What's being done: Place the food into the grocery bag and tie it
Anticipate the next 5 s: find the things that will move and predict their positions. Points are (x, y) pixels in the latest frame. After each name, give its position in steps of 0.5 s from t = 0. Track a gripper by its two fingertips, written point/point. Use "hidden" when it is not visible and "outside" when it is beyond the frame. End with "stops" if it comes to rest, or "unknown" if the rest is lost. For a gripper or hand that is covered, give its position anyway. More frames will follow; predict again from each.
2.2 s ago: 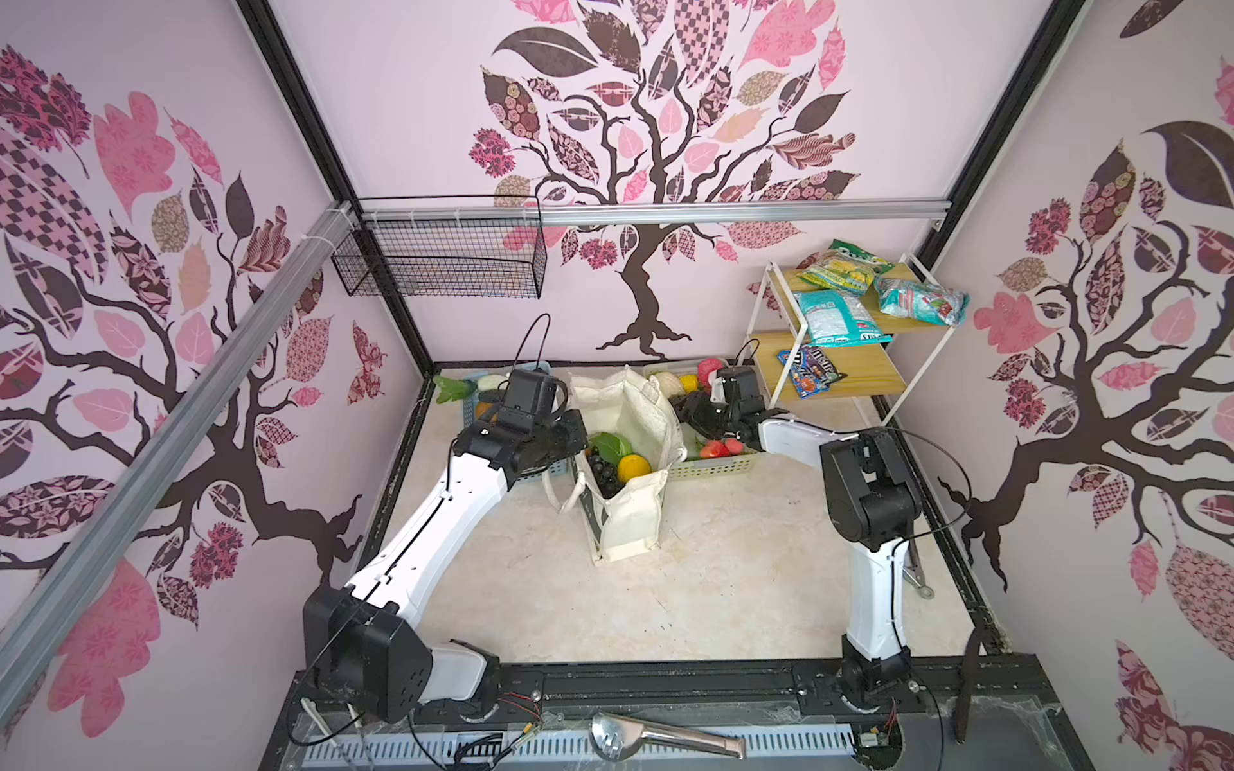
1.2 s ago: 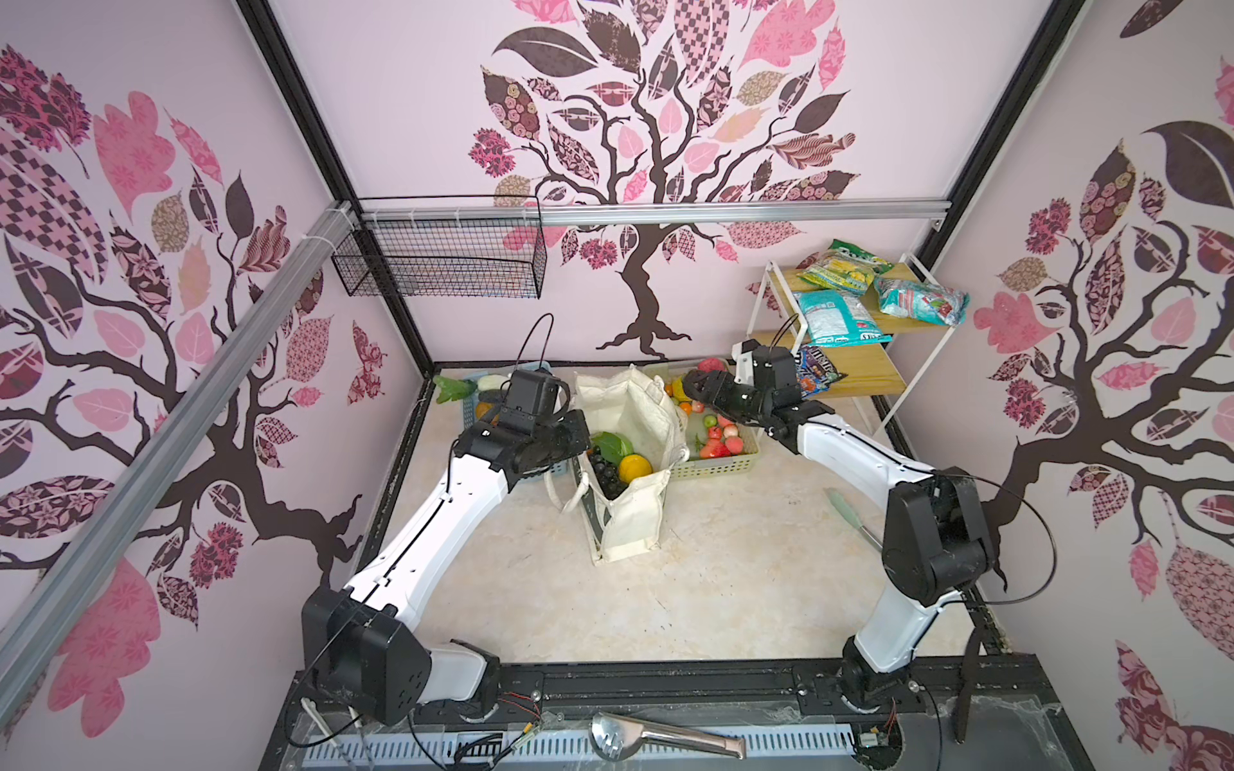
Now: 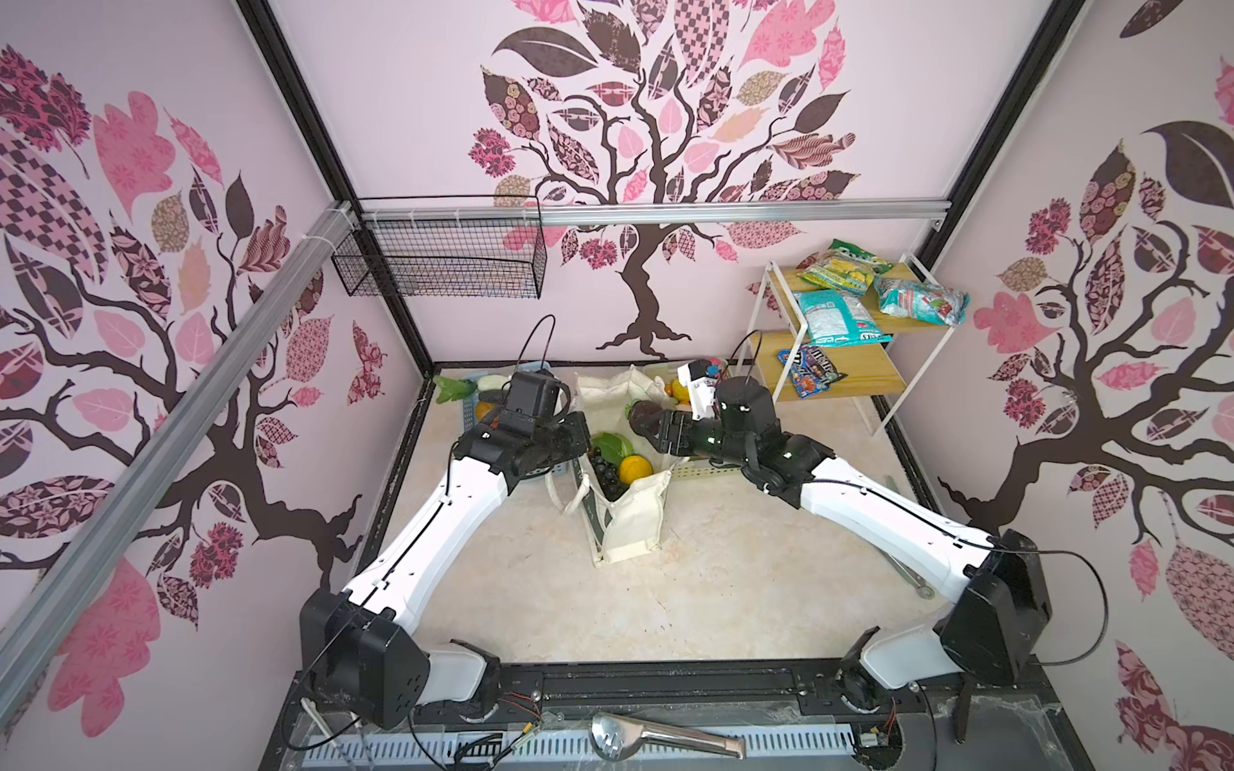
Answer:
dark brown avocado: (644, 416) (640, 433) (633, 436) stops
robot's left gripper: (586, 437)/(587, 436) (591, 437)/(592, 437) (598, 436)/(599, 436) (598, 436)/(599, 436) (593, 436)/(594, 436) (588, 438)/(589, 437) (581, 439)/(582, 439) (572, 446)/(573, 445) stops
robot's right gripper: (636, 425)/(657, 425) (631, 447)/(655, 443) (622, 444)/(647, 434) (616, 453)/(646, 442) (632, 427)/(667, 416) (700, 433)/(730, 428) (695, 481)/(721, 477) (679, 471)/(698, 469) (673, 444)/(693, 452) (669, 444)/(684, 458) (662, 438)/(670, 454)

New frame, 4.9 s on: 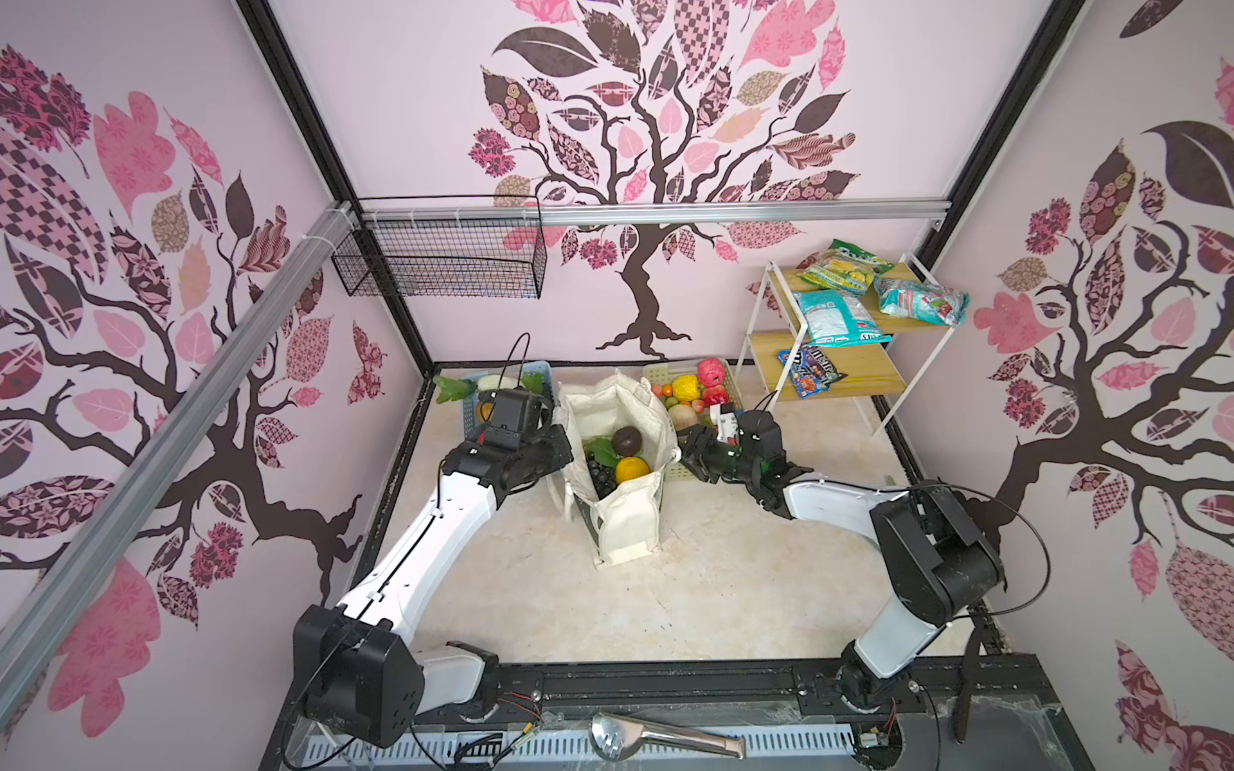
robot's left gripper: (565, 450)/(566, 450) (566, 449)/(567, 448) (566, 449)/(567, 448) (567, 448)/(568, 447) (547, 434)/(575, 422) (495, 425)/(525, 401) (512, 484)/(533, 462) (540, 509)/(557, 492) (547, 502)/(550, 499) (521, 451)/(523, 449) (529, 385)/(531, 384)
robot's right gripper: (663, 438)/(672, 453) (661, 440)/(667, 458) (664, 440)/(666, 449) (687, 435)/(689, 440) (702, 420)/(706, 424) (704, 419)/(708, 422) (705, 419)/(709, 422) (705, 414)/(710, 417) (705, 415)/(710, 418) (702, 389)/(708, 390) (660, 389)/(667, 386)

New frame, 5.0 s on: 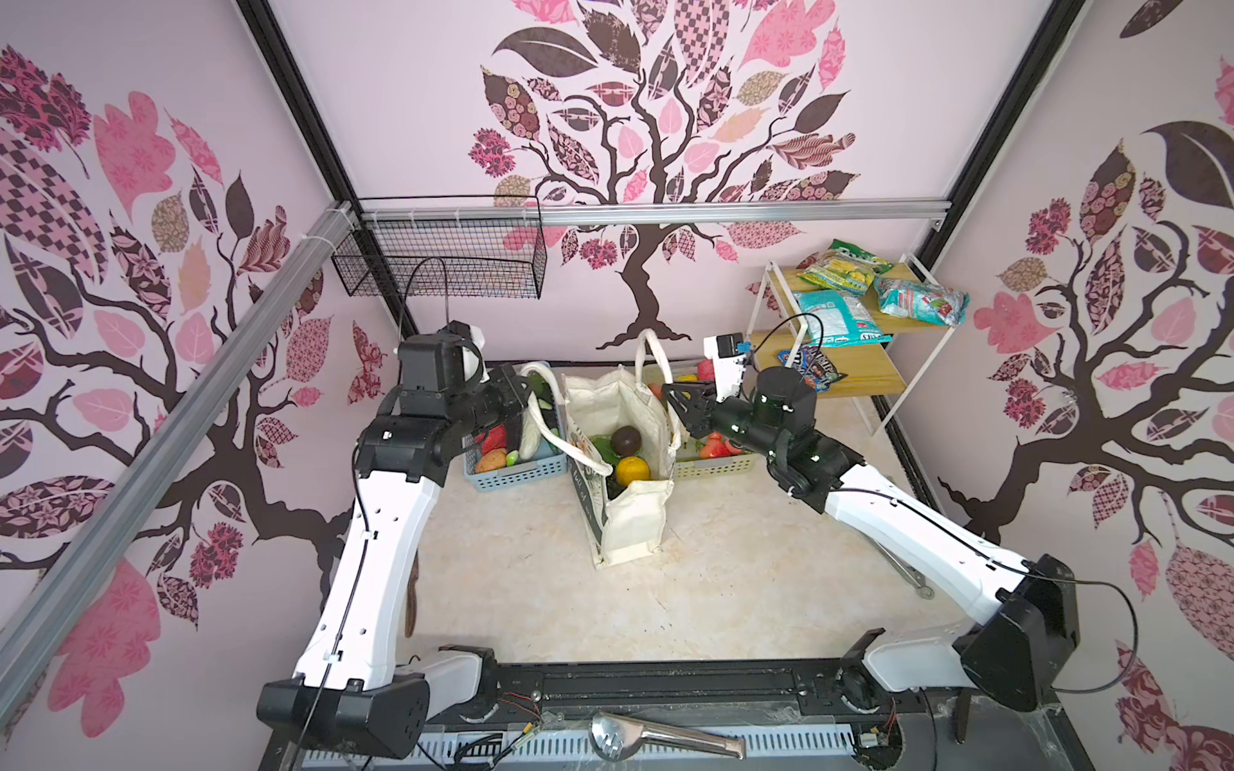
robot's left gripper: (529, 385)/(531, 384) (575, 369)/(578, 368) (597, 364)/(600, 363) (630, 362)/(640, 358) (627, 357)/(647, 349) (639, 370)/(669, 363) (626, 374)/(659, 370) (614, 369)/(648, 366) (627, 369)/(661, 365) (644, 380)/(679, 379) (626, 375)/(670, 375)
robot's right gripper: (660, 389)/(667, 386) (623, 415)/(628, 411) (616, 424)/(620, 420) (609, 424)/(612, 420) (620, 417)/(624, 413) (639, 419)/(642, 416) (634, 425)/(636, 422) (622, 440)/(624, 436) (620, 445)/(622, 440) (633, 450)/(636, 446) (633, 441)/(636, 437)

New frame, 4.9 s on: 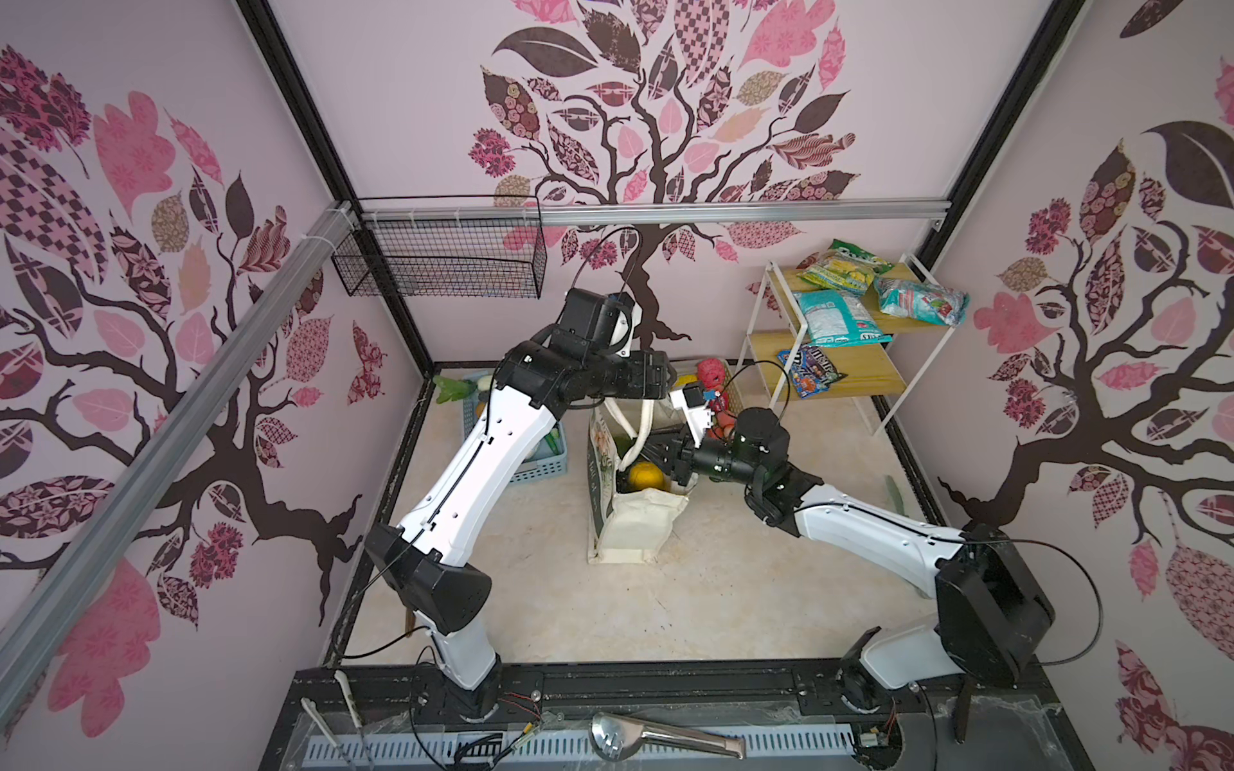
cream canvas grocery bag: (636, 470) (634, 468) (633, 467) (632, 466) (632, 466) (633, 466) (636, 466) (636, 466) (631, 474) (619, 484) (608, 490)
robot's left gripper: (628, 376)/(672, 375) (616, 367)/(661, 363) (582, 367)/(628, 362) (577, 389)/(616, 383) (605, 390)/(622, 387) (619, 388)/(623, 387) (621, 393)/(625, 392) (630, 396)/(635, 396) (643, 390)/(648, 389) stops
robot's right gripper: (633, 441)/(636, 437) (632, 435)/(635, 431) (632, 435)/(635, 431) (631, 432)/(634, 428) (630, 431)/(633, 427) (634, 439)/(642, 428) (653, 414)/(663, 400) (637, 450)/(640, 428) (635, 455)/(631, 426) (614, 466)/(608, 431) (602, 456)/(595, 429)

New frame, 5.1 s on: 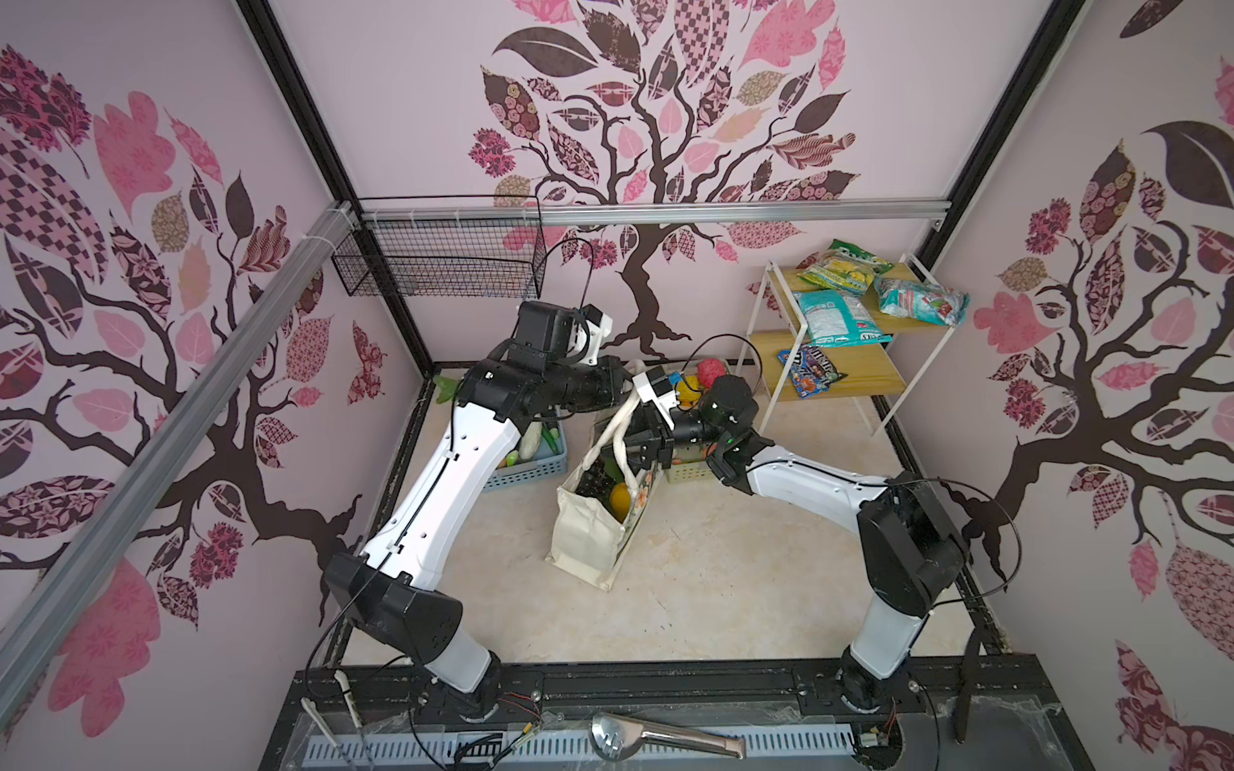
cream canvas grocery bag: (605, 492) (605, 488) (610, 482) (629, 478) stops
robot's left gripper: (636, 388)/(640, 386) (622, 390)/(626, 388) (601, 405)/(605, 403) (572, 442)/(575, 441) (557, 470)/(560, 468) (551, 471)/(553, 469) (547, 466)/(550, 464) stops
robot's right gripper: (600, 452)/(594, 431) (599, 444)/(599, 442) (630, 431)/(632, 430) (668, 431)/(670, 431) (697, 439)/(699, 440) (703, 447)/(705, 448) (693, 422)/(709, 420) (667, 459)/(684, 458) (661, 455)/(678, 457) (673, 455)/(688, 458) (651, 454)/(666, 458)

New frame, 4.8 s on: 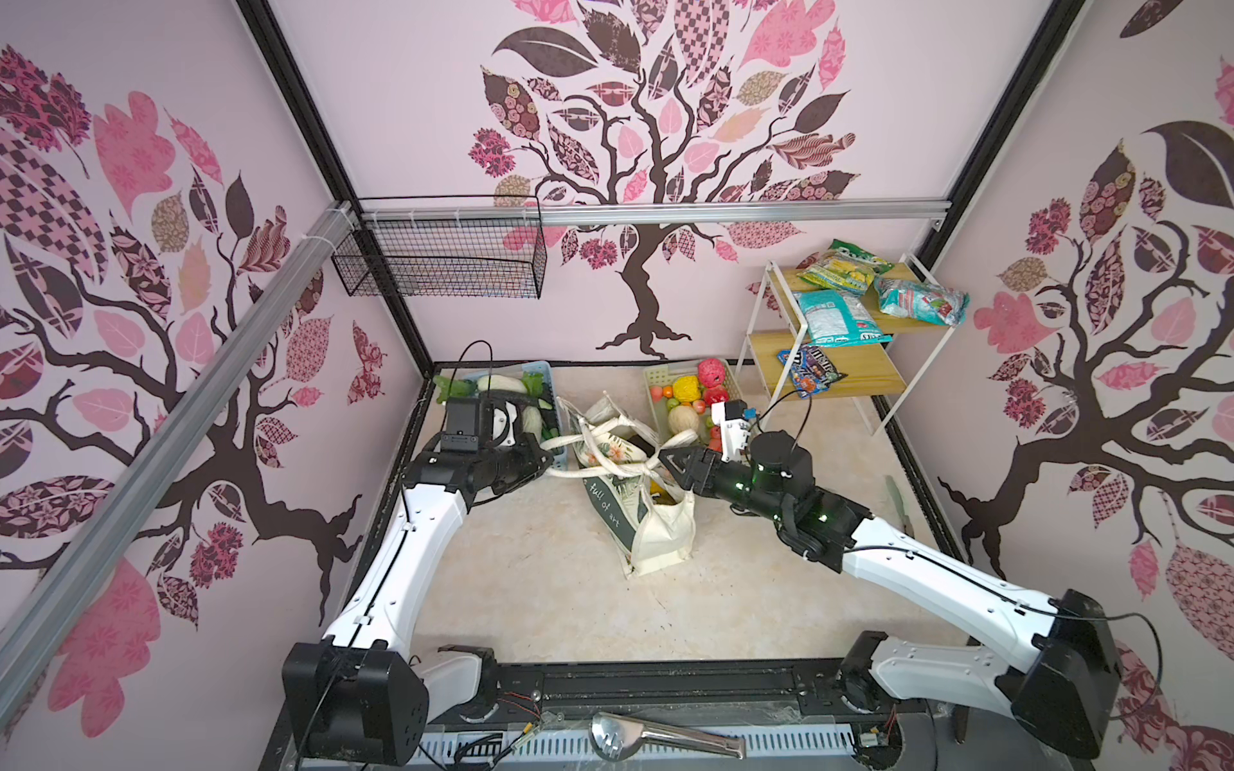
robot's left gripper: (548, 461)/(551, 459) (548, 461)/(551, 459) (549, 458)/(552, 457) (547, 462)/(549, 460) (548, 464)/(556, 458) (526, 468)/(554, 450) (496, 458)/(539, 434) (471, 442)/(517, 421) (456, 475)/(502, 464) (462, 462)/(508, 453) (470, 459)/(515, 453)
robot's right gripper: (659, 454)/(673, 458) (649, 446)/(657, 448) (670, 437)/(673, 438) (694, 443)/(696, 445) (694, 437)/(698, 441) (679, 443)/(694, 451) (705, 463)/(732, 464) (757, 444)/(802, 458) (798, 451)/(842, 471) (800, 445)/(846, 464) (821, 439)/(865, 459)

